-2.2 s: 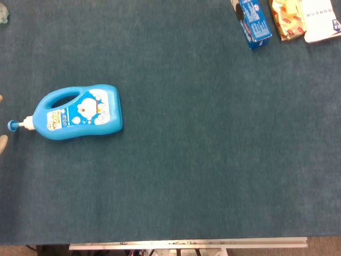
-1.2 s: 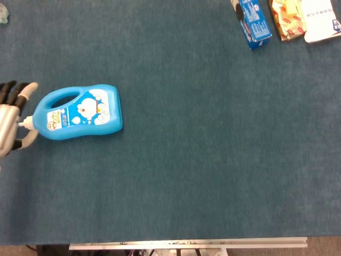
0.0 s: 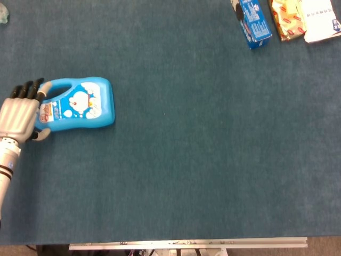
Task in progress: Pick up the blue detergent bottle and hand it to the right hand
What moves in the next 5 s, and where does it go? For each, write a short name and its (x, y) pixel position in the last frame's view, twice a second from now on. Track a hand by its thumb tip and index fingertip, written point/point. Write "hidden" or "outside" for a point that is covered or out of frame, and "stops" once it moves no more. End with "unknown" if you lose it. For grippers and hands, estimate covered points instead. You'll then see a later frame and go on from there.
blue detergent bottle: (69, 105) (61, 98) (61, 99) (63, 99) (70, 97) (80, 97) (89, 101) (90, 99) (95, 95) (108, 98) (128, 110)
left robot hand: (48, 130)/(51, 83) (25, 121)/(23, 74) (16, 121)/(12, 83) (20, 117)/(18, 94) (28, 113)/(27, 94) (35, 107)/(35, 89) (41, 103)/(46, 86) (48, 103)/(57, 85) (56, 102)/(66, 84) (68, 107)/(78, 88) (90, 119)/(101, 101)
right robot hand: outside outside outside outside outside outside outside (319, 130)/(314, 82) (307, 128)/(299, 81) (278, 127)/(266, 80) (227, 128)/(209, 82)

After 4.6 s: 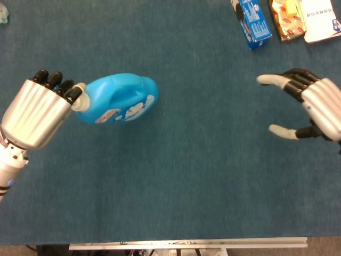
blue detergent bottle: (111, 99) (132, 113) (137, 116) (139, 115) (142, 116) (145, 116) (156, 117) (165, 119) (172, 116) (187, 112) (198, 111)
left robot hand: (71, 108)/(82, 89) (95, 122)/(106, 105) (101, 125)/(113, 107) (103, 123)/(115, 104) (105, 124)/(117, 105) (108, 125)/(119, 106) (107, 126)/(121, 104) (100, 125)/(124, 87) (85, 112)/(112, 63) (64, 100)/(82, 47) (45, 101)/(54, 43)
right robot hand: (271, 127)/(258, 79) (216, 129)/(197, 83) (190, 119)/(170, 81) (170, 119)/(148, 87) (162, 118)/(142, 87) (155, 115)/(136, 95) (156, 109)/(142, 94) (160, 105)/(148, 92) (168, 103)/(156, 89) (186, 101)/(173, 85) (204, 102)/(189, 84)

